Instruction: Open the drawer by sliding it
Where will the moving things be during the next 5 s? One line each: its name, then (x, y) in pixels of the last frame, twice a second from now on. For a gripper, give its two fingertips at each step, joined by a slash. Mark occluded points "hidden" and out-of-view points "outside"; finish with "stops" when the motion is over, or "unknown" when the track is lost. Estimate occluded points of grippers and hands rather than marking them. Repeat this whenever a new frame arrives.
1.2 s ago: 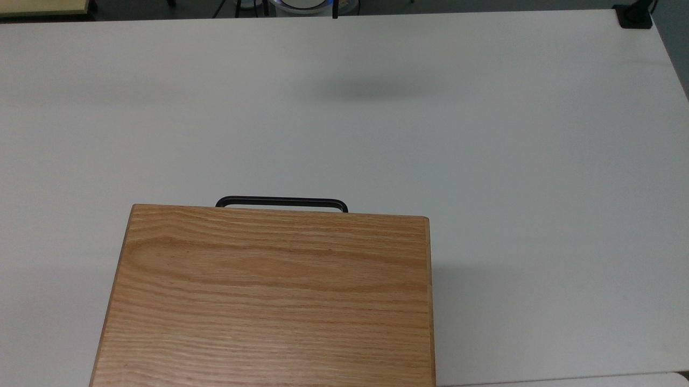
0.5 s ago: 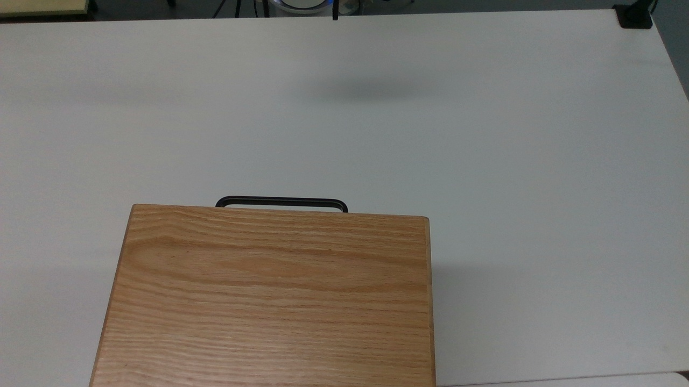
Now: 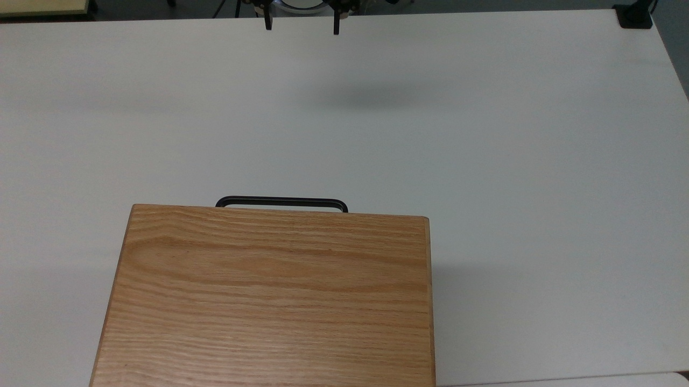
wooden drawer with black handle: (273, 307) (273, 307) (273, 307) (273, 307) (273, 307) (275, 297) (280, 248) (285, 198) (289, 164) (292, 152) (293, 152)
gripper: (274, 25)/(334, 29) (271, 69)/(310, 93) (259, 144)/(265, 160) (266, 181)/(268, 196) (274, 197)/(276, 207) (274, 198)/(275, 205) (280, 150)/(282, 157) (284, 98)/(287, 105) (284, 74)/(287, 81) (275, 47)/(288, 68) (258, 4)/(292, 33)

